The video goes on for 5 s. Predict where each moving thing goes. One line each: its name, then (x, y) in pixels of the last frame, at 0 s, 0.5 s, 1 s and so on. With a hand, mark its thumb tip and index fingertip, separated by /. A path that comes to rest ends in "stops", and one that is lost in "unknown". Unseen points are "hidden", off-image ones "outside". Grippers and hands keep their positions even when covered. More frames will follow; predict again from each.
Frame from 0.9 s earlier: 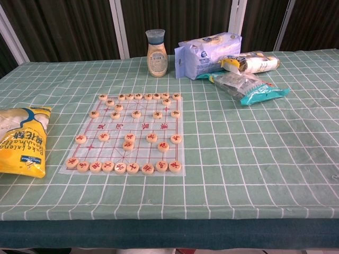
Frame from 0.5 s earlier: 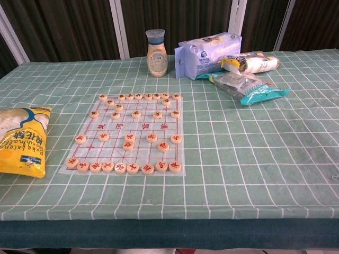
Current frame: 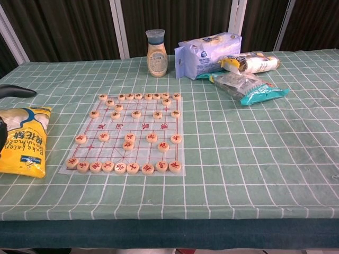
round wooden xiangqi piece with red character: (72, 162) (72, 162) (72, 162) (72, 162) (72, 162) (72, 163) (71, 156) (71, 152) (72, 154) stops
left robot hand: (1, 156)/(37, 94) (63, 155)/(87, 125) (69, 160)/(87, 135) (69, 165)/(84, 145) (69, 168)/(81, 154) (69, 169)/(78, 158) (68, 162)/(76, 151) (68, 157)/(76, 147) (69, 159)/(78, 146) (55, 158)/(70, 139) outside

